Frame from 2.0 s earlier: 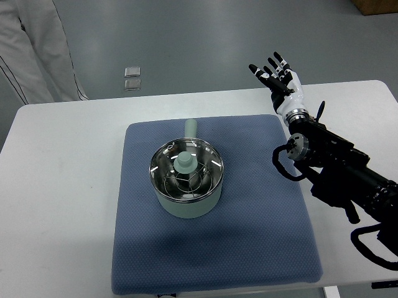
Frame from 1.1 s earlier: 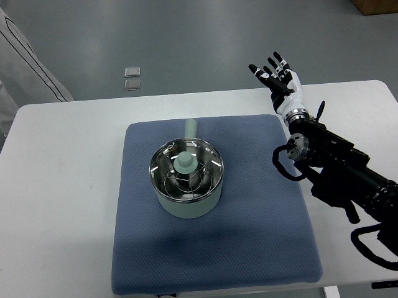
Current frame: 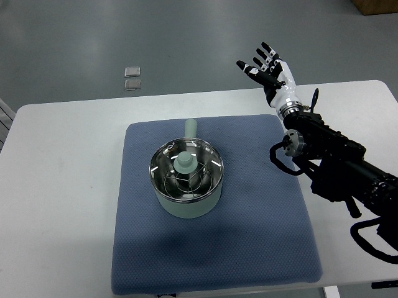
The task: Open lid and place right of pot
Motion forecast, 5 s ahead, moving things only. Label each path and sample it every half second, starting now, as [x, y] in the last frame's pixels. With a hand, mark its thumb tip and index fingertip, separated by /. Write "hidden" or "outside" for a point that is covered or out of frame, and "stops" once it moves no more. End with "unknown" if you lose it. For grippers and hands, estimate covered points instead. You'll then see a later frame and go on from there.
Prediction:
white and black robot hand: [238, 63]/[263, 44] [205, 84]/[203, 37] [199, 128]/[149, 100] [202, 143]/[152, 127] [206, 157]/[155, 153] [206, 160]/[161, 160] [205, 160]/[167, 161] [203, 160]/[172, 161] [202, 159]/[176, 161] [201, 161]/[173, 163] [202, 163]/[169, 165]

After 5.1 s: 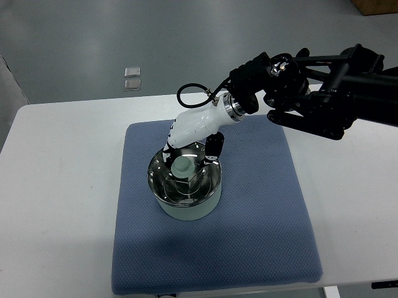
glass lid with green knob: [185, 174] [186, 173] [187, 171] [184, 167] [180, 161] [195, 132] [220, 123] [236, 128] [243, 136] [246, 139] [246, 139]
white and black robot hand: [203, 164]/[168, 166] [199, 161]/[172, 165] [195, 159]/[176, 165] [191, 153]/[172, 159] [188, 146]/[168, 151] [205, 119]/[186, 121] [231, 113]/[213, 111] [247, 120]/[230, 115] [256, 128]/[237, 120] [262, 129]/[237, 111] [270, 104]/[266, 84]

